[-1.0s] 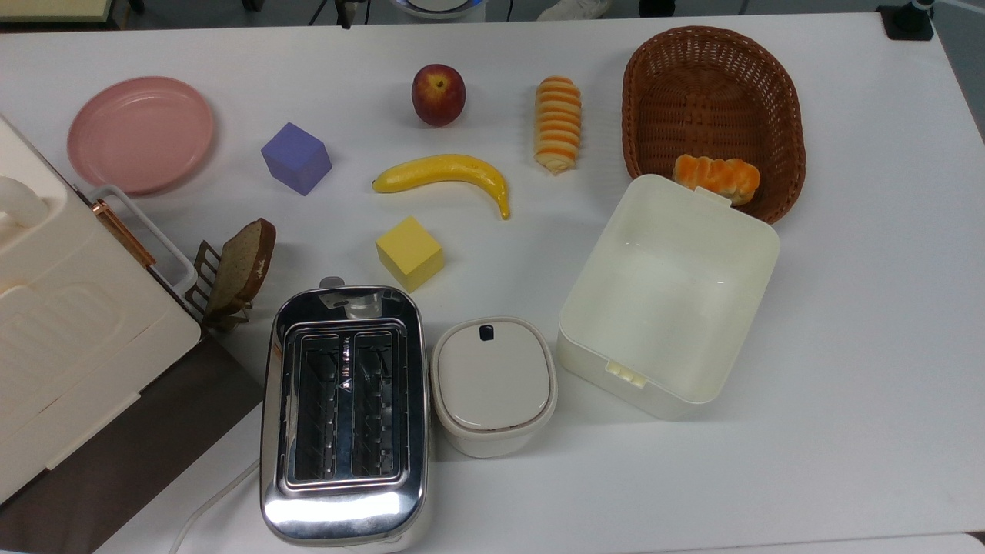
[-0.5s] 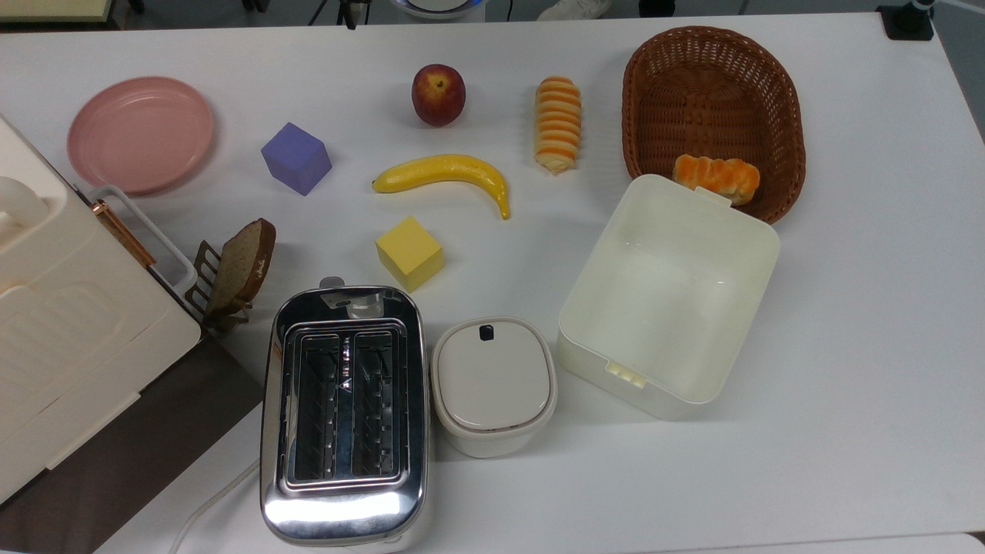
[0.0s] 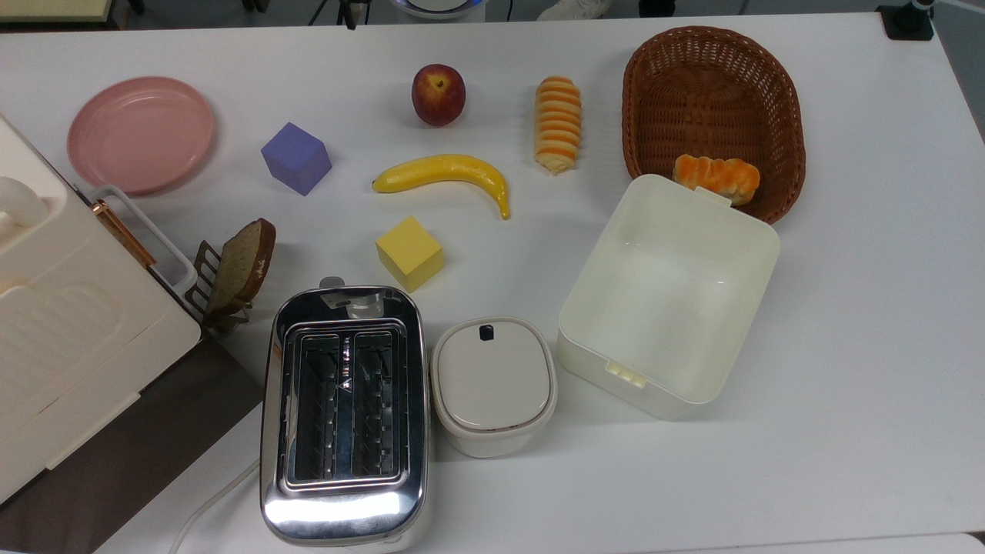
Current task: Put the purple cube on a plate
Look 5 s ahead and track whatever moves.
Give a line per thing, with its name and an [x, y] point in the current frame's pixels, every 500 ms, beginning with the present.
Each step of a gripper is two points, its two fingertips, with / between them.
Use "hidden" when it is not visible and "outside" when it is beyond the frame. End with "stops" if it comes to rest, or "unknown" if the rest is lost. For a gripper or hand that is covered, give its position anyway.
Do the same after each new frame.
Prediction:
purple cube: [295, 158] [295, 158] [295, 158] [295, 158] [295, 158] [295, 158] [296, 158] [282, 152] [238, 139] [197, 127] [161, 116]
gripper: [267, 7]/[349, 23] [268, 7]/[350, 23] [273, 11]/[355, 24] [310, 64]/[387, 59] [269, 97]/[334, 63] [263, 142]/[319, 110] [255, 151]/[310, 119] [278, 156]/[309, 137] [246, 149]/[280, 133] [159, 107]/[197, 95] [122, 95]/[160, 85]

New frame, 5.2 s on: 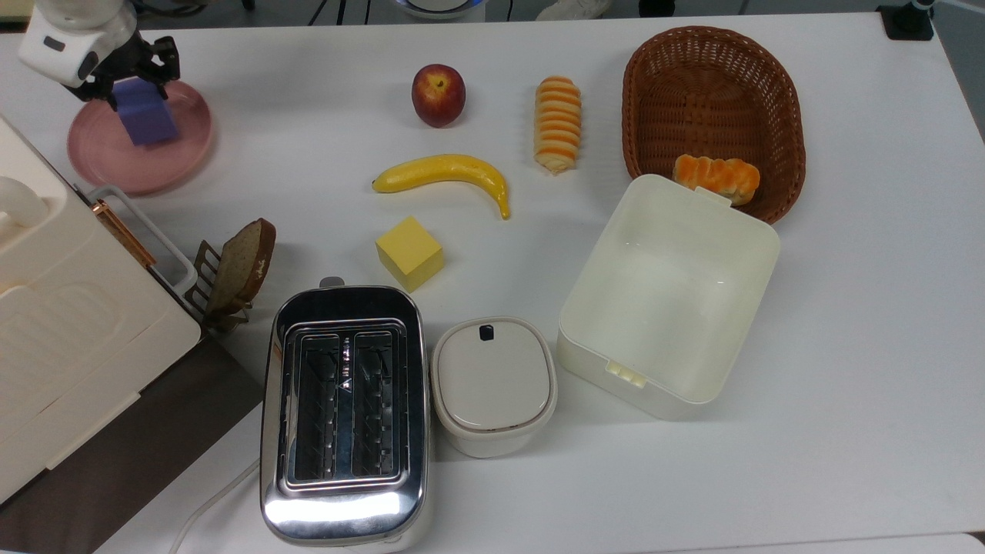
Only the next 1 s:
gripper: [120, 103]/[163, 93] [86, 101]/[157, 99] [179, 30]/[257, 39]

